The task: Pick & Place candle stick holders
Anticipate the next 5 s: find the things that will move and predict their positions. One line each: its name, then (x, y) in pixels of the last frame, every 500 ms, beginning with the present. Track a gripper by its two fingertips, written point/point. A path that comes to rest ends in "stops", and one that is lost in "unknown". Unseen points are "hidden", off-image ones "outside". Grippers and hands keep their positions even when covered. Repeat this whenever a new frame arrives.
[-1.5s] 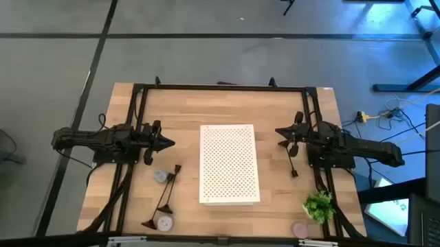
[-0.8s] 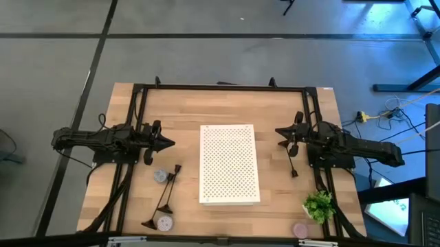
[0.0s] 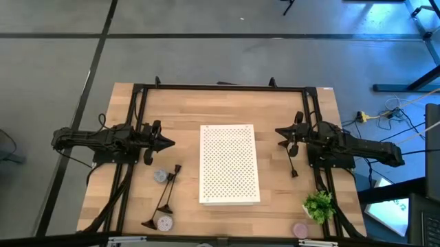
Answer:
robot's left gripper: (175, 144)/(175, 144) (175, 144)/(175, 144) (175, 144)/(175, 144) (175, 144)/(175, 144) (175, 144)/(175, 144) (175, 144)/(175, 144) (175, 144)/(175, 144) (174, 140)/(174, 141) (168, 127)/(168, 127) (159, 143)/(159, 143) (153, 141)/(153, 141)
robot's right gripper: (275, 130)/(275, 130) (275, 130)/(275, 130) (275, 130)/(275, 130) (275, 130)/(275, 130) (276, 126)/(276, 126) (289, 118)/(289, 118) (302, 124)/(302, 124) (301, 124)/(301, 124) (301, 123)/(301, 123) (299, 121)/(299, 121) (298, 121)/(298, 121)

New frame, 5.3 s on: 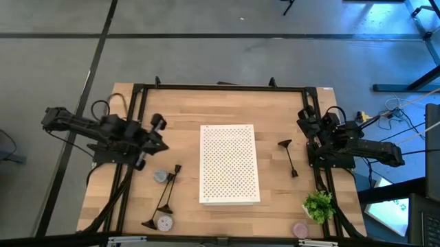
medium black candlestick holder: (170, 190) (170, 190) (170, 190) (170, 190) (170, 190) (172, 190) (173, 191) (175, 191) (178, 192) stops
robot's left gripper: (170, 148)/(170, 148) (184, 153)/(183, 158) (157, 153)/(160, 161) (159, 167)/(158, 179) (158, 166)/(157, 180) (161, 167)/(161, 181) (161, 164)/(162, 178) (169, 159)/(171, 173) (177, 164)/(177, 172) (176, 165)/(177, 173) (180, 167)/(180, 174)

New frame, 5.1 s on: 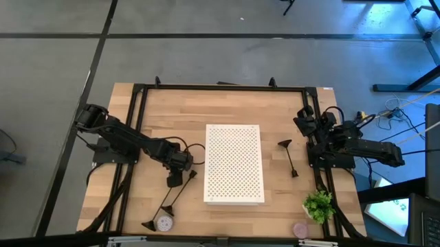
robot's left gripper: (180, 167)/(180, 174) (179, 161)/(179, 168) (191, 150)/(192, 158) (196, 149)/(197, 157) (190, 152)/(189, 166) (191, 156)/(189, 173) (190, 158)/(187, 175) (189, 159)/(187, 176) (189, 160)/(189, 177) (185, 159)/(186, 175) (185, 161)/(186, 173)

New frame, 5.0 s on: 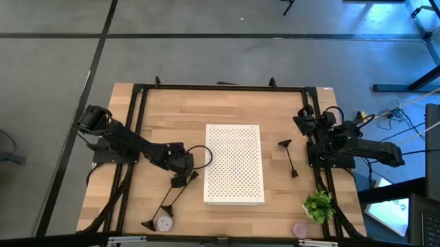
grey glass candle: hidden hidden hidden (220, 160) (229, 167) (233, 172) stops
robot's left gripper: (185, 161)/(186, 173) (182, 154)/(184, 167) (200, 147)/(200, 162) (224, 153)/(220, 169) (233, 164)/(228, 178) (237, 167)/(232, 181) (237, 167)/(232, 181) (235, 165)/(230, 180) (235, 165)/(230, 181) (225, 162)/(220, 180) (204, 179)/(201, 198)
robot's right gripper: (294, 118)/(294, 118) (293, 118)/(293, 118) (292, 117)/(292, 117) (285, 119)/(285, 119) (280, 119)/(280, 118) (276, 119)/(276, 119) stops

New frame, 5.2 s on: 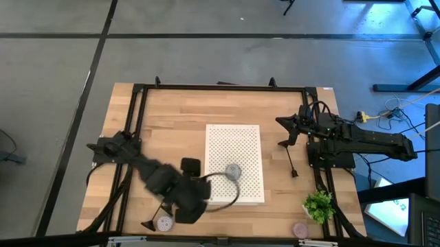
robot's left gripper: (200, 180)/(198, 201) (187, 191)/(189, 213) (170, 180)/(177, 198) (173, 163)/(180, 179) (191, 151)/(193, 168) (177, 159)/(179, 173) (166, 174)/(171, 186) (168, 181)/(172, 193) (166, 185)/(170, 196) stops

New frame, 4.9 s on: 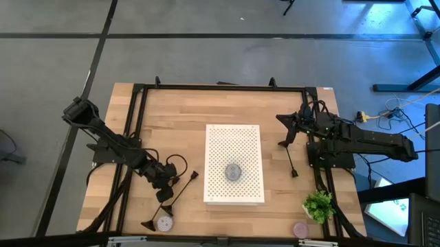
tall black candlestick holder: (162, 203) (162, 203) (162, 203) (162, 203) (160, 202) (154, 196) (156, 191) (165, 170) (175, 150) (182, 134) (184, 123)
medium black candlestick holder: (179, 193) (179, 193) (179, 193) (179, 193) (179, 193) (188, 200) stops
robot's left gripper: (168, 186)/(172, 196) (168, 186)/(172, 196) (168, 186)/(172, 196) (167, 188)/(170, 195) (168, 190)/(169, 194) (168, 192)/(168, 193) (171, 186)/(171, 187) (179, 162)/(179, 162) (183, 141)/(184, 142) (189, 124)/(189, 125) (192, 112)/(192, 113)

